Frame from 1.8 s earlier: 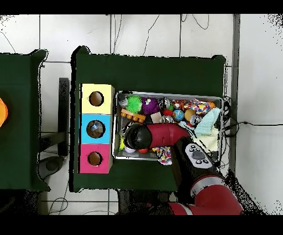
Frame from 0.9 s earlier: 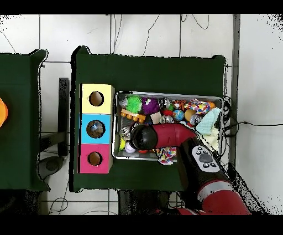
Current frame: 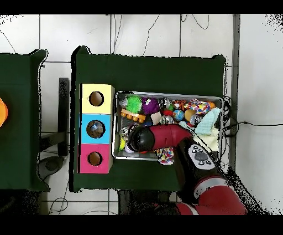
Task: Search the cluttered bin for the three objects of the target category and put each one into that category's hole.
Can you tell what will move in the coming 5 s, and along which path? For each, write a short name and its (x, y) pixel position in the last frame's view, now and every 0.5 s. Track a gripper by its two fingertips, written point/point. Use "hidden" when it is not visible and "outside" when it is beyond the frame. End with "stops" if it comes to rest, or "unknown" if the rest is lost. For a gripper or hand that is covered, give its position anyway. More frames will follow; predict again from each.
gripper: (136, 130)/(143, 134) (133, 132)/(140, 136) (133, 132)/(140, 135) (134, 130)/(141, 133) (135, 127)/(141, 129) (138, 126)/(138, 126) (138, 125)/(138, 125) (141, 124)/(141, 124) (142, 121)/(142, 121) (138, 120)/(146, 124) (135, 124)/(143, 127)

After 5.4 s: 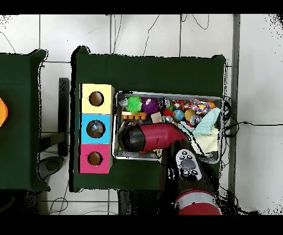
gripper: (136, 126)/(143, 130) (142, 125)/(149, 130) (147, 121)/(153, 127) (146, 117)/(152, 123) (149, 119)/(149, 119) (149, 119)/(149, 119) (151, 118)/(151, 118) (154, 119)/(154, 119) (158, 115)/(163, 122) (159, 115)/(164, 123) (155, 116)/(161, 123)

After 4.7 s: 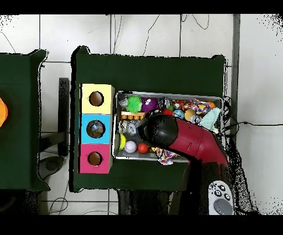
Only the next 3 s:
gripper: (158, 115)/(164, 123) (155, 115)/(161, 123) (148, 116)/(154, 122) (140, 113)/(146, 119) (138, 107)/(143, 114) (139, 105)/(144, 111) (139, 105)/(145, 111)

